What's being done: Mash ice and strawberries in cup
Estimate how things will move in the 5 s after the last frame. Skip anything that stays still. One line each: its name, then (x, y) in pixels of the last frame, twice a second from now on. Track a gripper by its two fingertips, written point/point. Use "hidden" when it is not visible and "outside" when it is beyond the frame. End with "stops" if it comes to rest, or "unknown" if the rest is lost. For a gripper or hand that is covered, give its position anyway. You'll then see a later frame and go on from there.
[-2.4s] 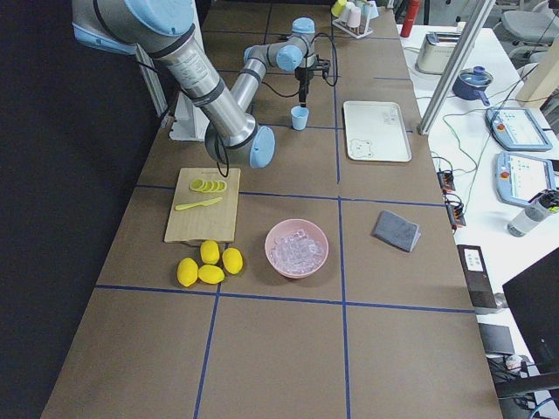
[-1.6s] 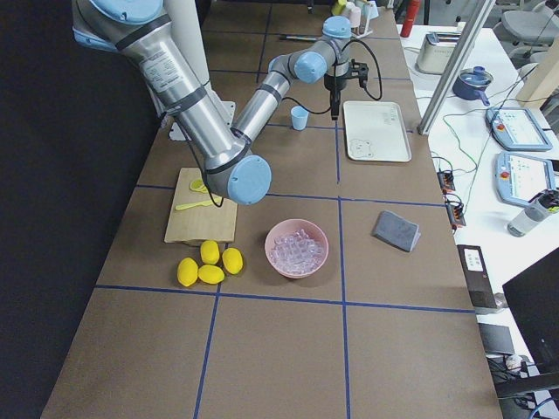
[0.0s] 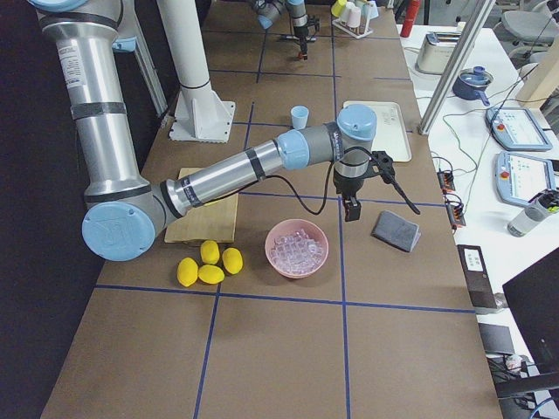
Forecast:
red strawberry: (300, 57) (300, 57) (300, 57) (300, 57) (300, 57) (300, 54) (299, 50) (302, 53) (303, 66) (302, 84) (301, 97)
robot's left gripper: (305, 54)/(305, 62) (303, 53)/(304, 61) (302, 52)/(302, 60) (301, 53)/(301, 61) (301, 55)/(301, 61) (300, 56)/(300, 59) (298, 52)/(298, 54) (304, 55)/(304, 58) (301, 72)/(302, 75) (302, 93)/(303, 96) (301, 103)/(302, 106)
robot's right gripper: (340, 193)/(349, 218) (339, 198)/(347, 224) (339, 199)/(347, 225) (339, 199)/(347, 225) (339, 199)/(347, 225) (339, 200)/(347, 226) (336, 221)/(345, 249) (327, 262)/(336, 293) (316, 276)/(324, 308) stops

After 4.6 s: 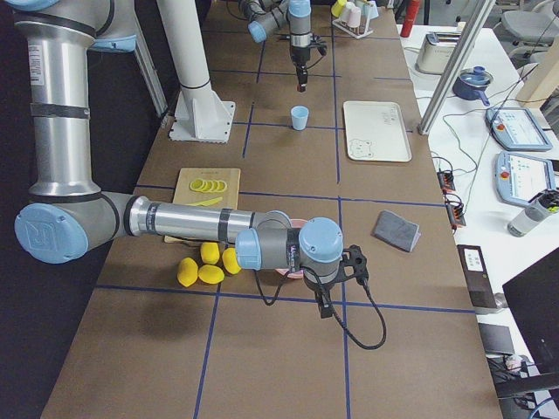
red strawberry: (301, 89) (301, 100) (300, 108) (300, 113) stops
robot's left gripper: (302, 97)/(303, 100) (301, 103)/(302, 106) (300, 104)/(302, 107) (300, 103)/(302, 107) (300, 99)/(303, 107) (304, 95)/(307, 103) (314, 75)/(315, 84) (320, 48)/(319, 57) (319, 24)/(317, 33) (315, 24)/(313, 33) (312, 30)/(312, 37)

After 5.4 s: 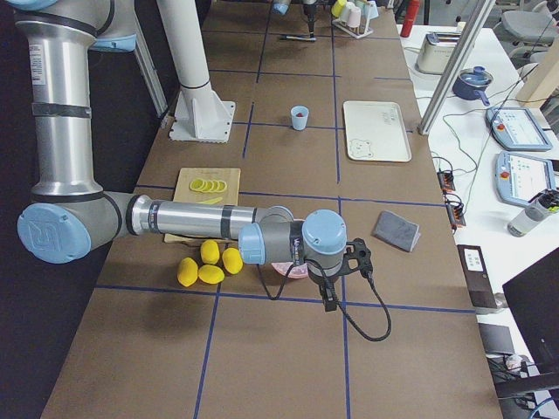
metal muddler with black tip: (298, 38) (298, 38) (298, 38) (298, 38) (298, 38) (305, 32) (318, 20) (326, 19) (330, 28) (334, 37) (324, 51)
robot's left gripper: (310, 32)/(311, 40) (307, 36)/(307, 43) (305, 37)/(305, 45) (304, 39)/(303, 46) (304, 42)/(304, 46) (306, 39)/(306, 41) (321, 24)/(320, 26) (341, 11)/(339, 14) (352, 8)/(350, 10) (342, 33)/(340, 34) (329, 54)/(326, 54)
robot's right gripper: (320, 271)/(328, 302) (320, 271)/(328, 302) (320, 270)/(328, 302) (320, 271)/(328, 302) (320, 270)/(328, 302) (321, 270)/(328, 301) (322, 262)/(330, 293) (316, 262)/(324, 293) (305, 267)/(310, 298) (310, 257)/(313, 289) (311, 256)/(314, 287)

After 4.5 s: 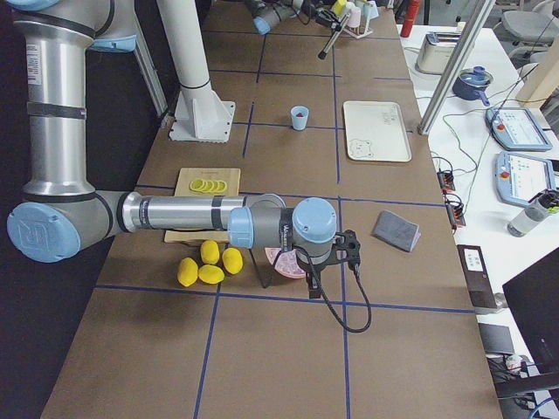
metal muddler with black tip: (334, 38) (324, 51) (314, 65) (311, 71) (309, 78) (310, 88) (309, 94) (307, 97) (307, 95) (307, 92) (318, 74)
robot's left gripper: (342, 33)/(340, 34) (329, 54)/(326, 54) (325, 55)/(321, 57) (318, 66)/(315, 68) (318, 74)/(315, 77) (318, 81)/(315, 84) (318, 86)/(315, 89) (315, 90)/(312, 93) (315, 90)/(312, 93) (316, 84)/(312, 87) (320, 68)/(316, 70)

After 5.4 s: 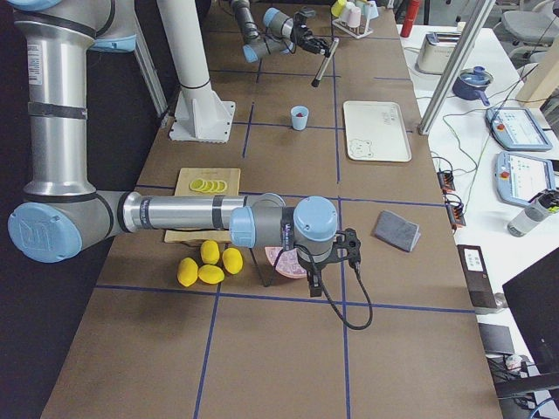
metal muddler with black tip: (325, 62) (331, 55) (337, 49) (328, 38) (317, 33) (307, 32) (306, 32) (306, 31) (305, 34) stops
robot's left gripper: (332, 55)/(329, 57) (346, 50)/(344, 51) (349, 50)/(350, 50) (338, 41)/(339, 42) (321, 37)/(322, 39) (314, 37)/(314, 40) (311, 35)/(311, 38) (312, 35)/(311, 38) (312, 34)/(312, 38) (313, 29)/(312, 38) (315, 20)/(312, 28)
robot's right gripper: (310, 256)/(314, 288) (310, 257)/(314, 288) (311, 255)/(314, 286) (313, 252)/(317, 283) (316, 250)/(321, 281) stops

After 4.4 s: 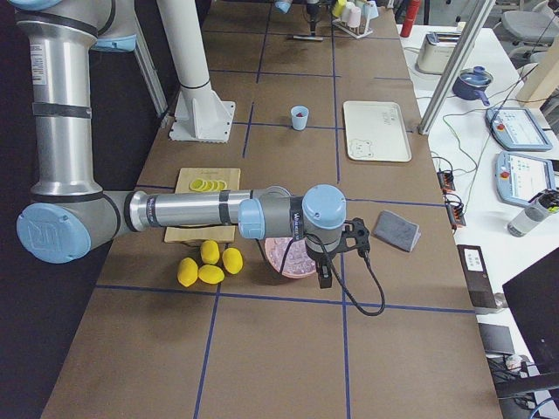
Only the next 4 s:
robot's left gripper: (313, 30)/(312, 38) (314, 24)/(312, 33) (313, 6)/(311, 14) outside stops

